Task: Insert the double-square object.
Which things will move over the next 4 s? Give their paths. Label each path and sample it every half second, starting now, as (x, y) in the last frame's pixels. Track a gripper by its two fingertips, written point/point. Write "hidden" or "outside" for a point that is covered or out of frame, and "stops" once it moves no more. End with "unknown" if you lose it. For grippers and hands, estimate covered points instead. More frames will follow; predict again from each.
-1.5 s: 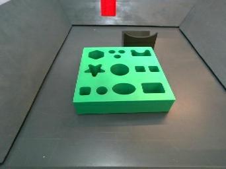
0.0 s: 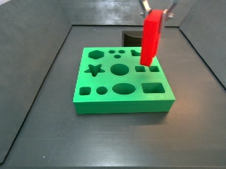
red double-square peg: (151, 37) (159, 44) (167, 50) (162, 52) (156, 53) (153, 53) (151, 53) (148, 58) (146, 65)
robot gripper: (161, 32)/(148, 30) (169, 39)/(158, 36) (177, 47)/(168, 42) (172, 50)/(165, 45) (165, 52)/(160, 47) (162, 53)/(158, 48) (159, 54)/(155, 49) (155, 59)/(153, 53) (152, 66)/(150, 60)

